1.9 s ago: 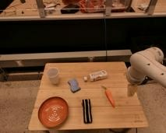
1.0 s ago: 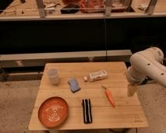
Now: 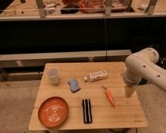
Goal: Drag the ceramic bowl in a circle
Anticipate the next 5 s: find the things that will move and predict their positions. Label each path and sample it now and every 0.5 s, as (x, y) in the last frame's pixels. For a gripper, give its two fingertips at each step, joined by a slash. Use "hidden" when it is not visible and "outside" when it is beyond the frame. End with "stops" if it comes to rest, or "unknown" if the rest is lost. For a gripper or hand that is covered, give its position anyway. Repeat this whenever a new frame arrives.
robot's right gripper: (126, 98)/(120, 79) (120, 100)/(112, 81) (115, 102)/(103, 84) (110, 104)/(96, 86) (106, 104)/(91, 88) (100, 104)/(84, 89) (95, 104)/(78, 91) (92, 104)/(74, 93) (89, 104)/(70, 95) (86, 105)/(67, 97) (84, 106)/(65, 100)

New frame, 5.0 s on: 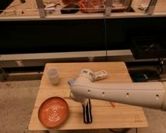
orange ceramic bowl: (53, 112) (53, 112) (53, 112) (53, 112) (53, 112) (53, 112) (53, 112) (53, 112) (53, 112) (52, 112) (49, 110)
robot's right gripper: (84, 106)/(65, 100) (83, 106)/(64, 102) (82, 107)/(63, 105) (81, 108)/(63, 107) (80, 109)/(62, 108) (79, 109)/(61, 110) (79, 110)/(61, 112) (78, 111)/(60, 113) (76, 111)/(60, 114) (68, 112)/(63, 112) (62, 110)/(60, 111)

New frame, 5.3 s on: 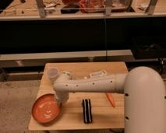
orange ceramic bowl: (46, 109) (47, 104) (56, 99) (59, 102) (53, 106) (49, 106) (48, 104) (52, 102) (55, 102) (53, 104) (49, 105)
robot's right gripper: (60, 107)/(59, 107) (61, 103)/(59, 103) (69, 101)/(67, 101) (72, 105)/(71, 104) (67, 107)/(66, 107) (64, 108)/(62, 108) (60, 105)/(58, 105) (67, 102)/(65, 102) (71, 105)/(69, 105) (65, 106)/(63, 106) (63, 106)/(61, 106)

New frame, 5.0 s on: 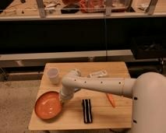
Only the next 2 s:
orange ceramic bowl: (49, 105) (51, 104) (53, 103) stops
robot's right gripper: (63, 106)/(61, 106) (64, 105)/(62, 105) (67, 105)/(65, 105) stops

